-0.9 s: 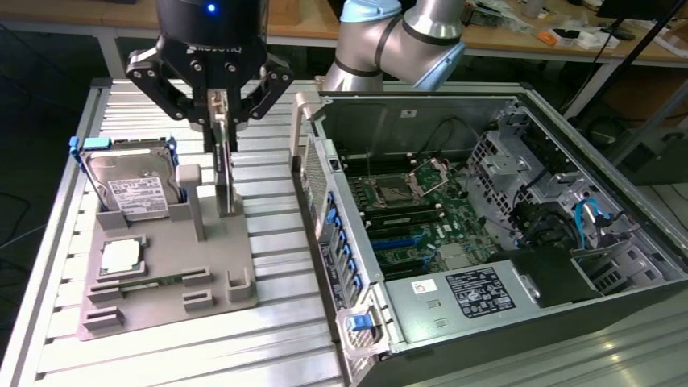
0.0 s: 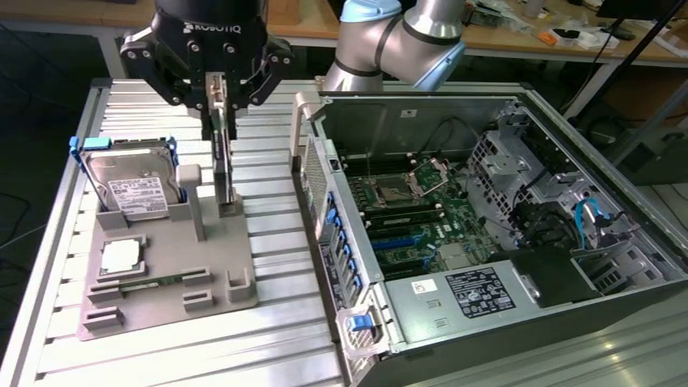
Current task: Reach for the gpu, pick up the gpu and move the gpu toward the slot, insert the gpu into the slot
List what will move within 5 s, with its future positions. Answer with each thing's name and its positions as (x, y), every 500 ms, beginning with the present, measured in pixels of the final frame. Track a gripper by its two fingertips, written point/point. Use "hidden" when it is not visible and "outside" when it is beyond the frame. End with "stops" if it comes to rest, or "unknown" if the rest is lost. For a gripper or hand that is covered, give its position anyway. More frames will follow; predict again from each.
graphics card: (220, 144) (222, 136) (226, 130) (235, 128) (248, 127) (262, 126) (276, 125) (294, 125) (320, 125) (337, 124) (355, 124)
gripper: (229, 133)/(211, 133) (228, 125)/(210, 125) (234, 123)/(216, 123) (243, 120)/(225, 121) (249, 118)/(231, 118) (257, 116)/(240, 116) (277, 115)/(259, 116) (299, 115)/(282, 115) (320, 114)/(304, 114) (341, 114)/(326, 114) (361, 113)/(346, 113)

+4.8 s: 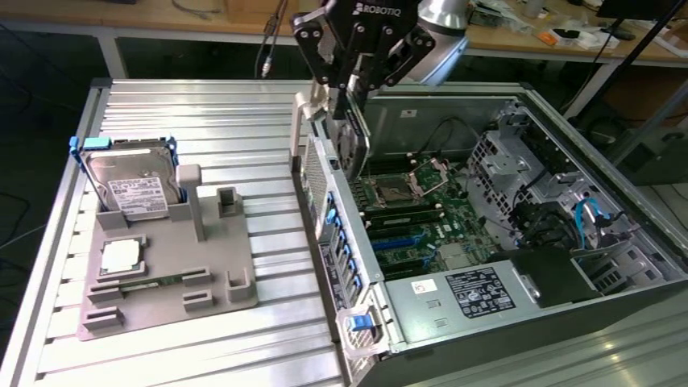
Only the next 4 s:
graphics card: (347, 124) (367, 124) (387, 125) (404, 125) (421, 125) (436, 126) (447, 126) (458, 126) (469, 126)
gripper: (353, 113)/(338, 114) (375, 113)/(360, 113) (393, 113)/(380, 113) (412, 113)/(398, 113) (429, 114)/(416, 114) (447, 114)/(435, 114) (465, 115)/(453, 115) (480, 116)/(469, 116) (485, 117)/(474, 117)

